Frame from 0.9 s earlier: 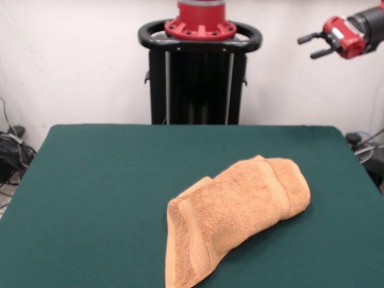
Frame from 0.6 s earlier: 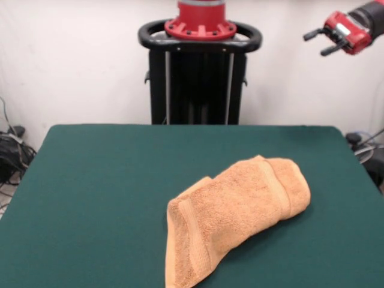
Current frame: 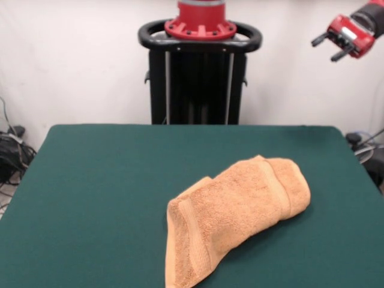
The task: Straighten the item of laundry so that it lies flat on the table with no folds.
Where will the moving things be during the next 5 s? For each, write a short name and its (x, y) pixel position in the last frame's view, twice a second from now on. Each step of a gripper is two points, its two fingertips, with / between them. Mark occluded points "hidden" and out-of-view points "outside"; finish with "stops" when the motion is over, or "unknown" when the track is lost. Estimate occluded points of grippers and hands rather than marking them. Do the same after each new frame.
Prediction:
gripper: (333, 54)/(320, 43) (329, 73)/(317, 61) (329, 98)/(318, 86) (331, 129)/(319, 117) (338, 161)/(325, 149) (340, 166)/(327, 154) stops

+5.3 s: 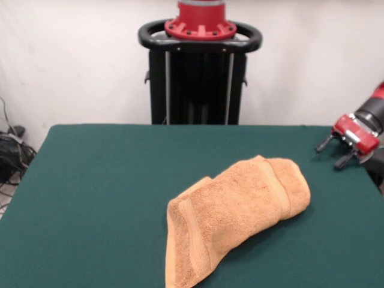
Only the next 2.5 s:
gripper: (336, 164)/(322, 152) (328, 160)/(314, 148) (320, 158)/(306, 146) (306, 161)/(292, 149) (305, 165)/(291, 154) (295, 168)/(281, 156)

